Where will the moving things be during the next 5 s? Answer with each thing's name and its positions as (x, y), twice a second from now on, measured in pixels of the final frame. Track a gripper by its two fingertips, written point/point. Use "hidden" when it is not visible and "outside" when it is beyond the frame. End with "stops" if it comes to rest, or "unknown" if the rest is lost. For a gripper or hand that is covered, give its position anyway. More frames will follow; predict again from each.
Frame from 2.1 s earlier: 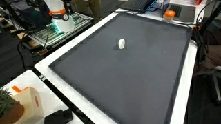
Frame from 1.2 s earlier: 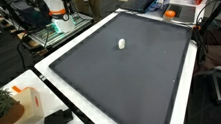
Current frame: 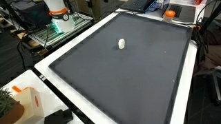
gripper: (91, 8)/(105, 3) (103, 16)/(116, 10) (106, 16)/(120, 11) (118, 21)/(130, 17) (123, 24)/(134, 20) (126, 27)/(137, 21) (131, 31)/(142, 25) (135, 36)/(145, 30) (133, 36)/(143, 30) (129, 36)/(138, 31) (128, 38)/(137, 32)

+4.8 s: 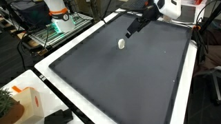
gripper: (127, 37)/(136, 32) (128, 38)/(138, 33) (127, 44)/(135, 37) (127, 47)/(136, 40) (126, 49)/(134, 42) (124, 49)/(132, 42) (122, 50)/(130, 43) (121, 49)/(129, 43) (120, 47)/(128, 40) (125, 39)/(135, 33) (135, 38)/(145, 32)

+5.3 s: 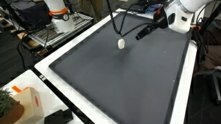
gripper: (137, 39)/(146, 32) (134, 37)/(143, 28) (134, 37)/(142, 29) (130, 43)/(141, 35) (121, 32)/(133, 26) (117, 29)/(129, 23) (117, 38)/(129, 32) (113, 40)/(126, 34) (113, 39)/(126, 34) (116, 41)/(130, 36) (114, 40)/(129, 37)

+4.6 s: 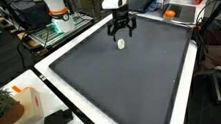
white dough disc: (121, 44) (121, 44) (121, 44) (121, 44) (121, 44) (120, 44) (116, 44) stops
gripper: (116, 41)/(130, 37) (114, 40)/(129, 36) (115, 40)/(129, 36) (115, 39)/(128, 35) (115, 38)/(127, 33) (116, 37)/(128, 32) (115, 38)/(127, 34) (115, 39)/(127, 35) (117, 39)/(129, 34) (118, 38)/(131, 33) (120, 37)/(132, 32)

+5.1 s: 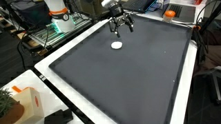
gripper: (121, 37)/(132, 32) (125, 33)/(136, 27) (127, 29)/(137, 23) (120, 30)/(129, 23) (109, 41)/(117, 35) (106, 39)/(114, 34) (114, 28)/(122, 23) (114, 22)/(123, 17) (108, 21)/(117, 15) (107, 23)/(116, 17) (110, 33)/(119, 27)

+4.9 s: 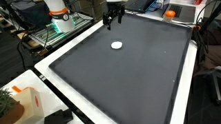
white dough disc: (117, 45) (117, 45) (117, 45) (117, 45) (117, 45) (126, 38) (127, 42) (128, 45) (128, 47) (128, 46) (131, 45)
gripper: (110, 30)/(119, 24) (112, 40)/(121, 35) (114, 46)/(122, 43) (116, 48)/(121, 46) (119, 46)/(120, 45) (128, 37)/(128, 37) (128, 42)/(129, 41) (131, 46)/(132, 45) (129, 47)/(133, 44) (129, 47)/(137, 40) (132, 45)/(139, 37)

